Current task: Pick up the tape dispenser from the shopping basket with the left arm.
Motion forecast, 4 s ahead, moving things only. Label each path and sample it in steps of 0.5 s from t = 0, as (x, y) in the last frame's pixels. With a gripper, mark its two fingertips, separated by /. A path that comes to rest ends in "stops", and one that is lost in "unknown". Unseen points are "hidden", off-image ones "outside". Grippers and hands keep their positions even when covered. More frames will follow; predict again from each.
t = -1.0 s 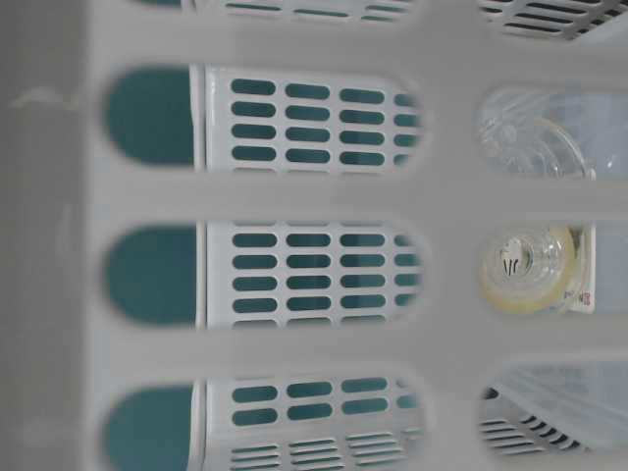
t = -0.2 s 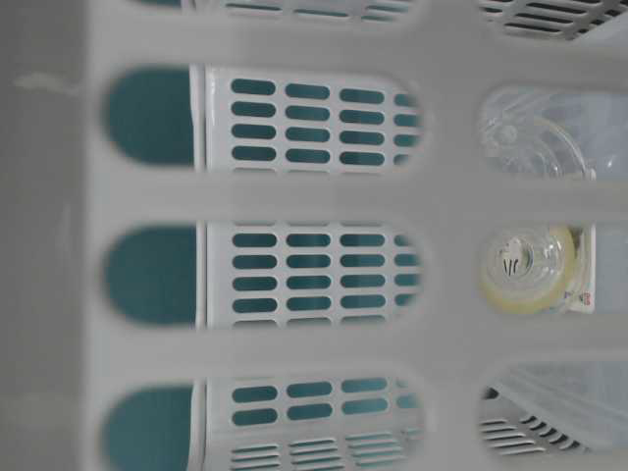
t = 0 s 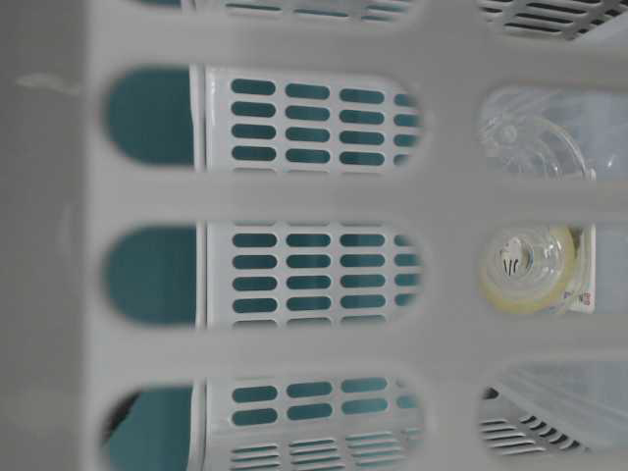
clear tape dispenser: (525, 221) (525, 221) (524, 221) (452, 214) (120, 226) hidden (135, 226) (140, 226) (147, 226)
robot gripper: (139, 391)/(128, 385) (284, 308)/(273, 299) (539, 292)/(519, 279) (450, 269)/(438, 261) (119, 263)/(111, 257) (66, 268)/(60, 261) (102, 268)/(96, 260) (150, 267)/(142, 257) (161, 267)/(152, 257)

